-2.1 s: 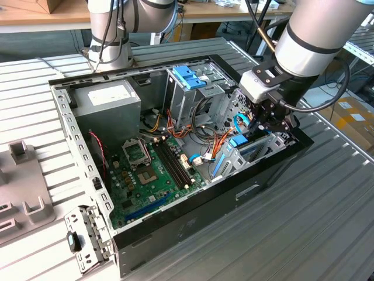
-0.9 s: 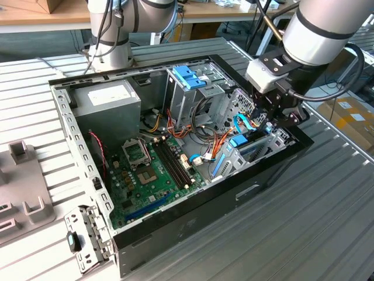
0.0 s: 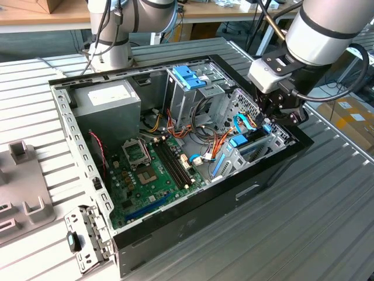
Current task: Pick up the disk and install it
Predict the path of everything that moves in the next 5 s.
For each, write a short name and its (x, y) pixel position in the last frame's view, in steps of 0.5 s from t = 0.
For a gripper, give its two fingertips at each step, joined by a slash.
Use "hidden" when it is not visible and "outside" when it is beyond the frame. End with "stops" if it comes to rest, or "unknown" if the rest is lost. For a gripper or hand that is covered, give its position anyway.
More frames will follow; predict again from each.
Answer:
gripper: (262, 122)/(262, 122) (257, 125)/(258, 125) (252, 128)/(253, 128) (252, 128)/(252, 128) (254, 127)/(254, 128) (255, 128)/(256, 128) stops

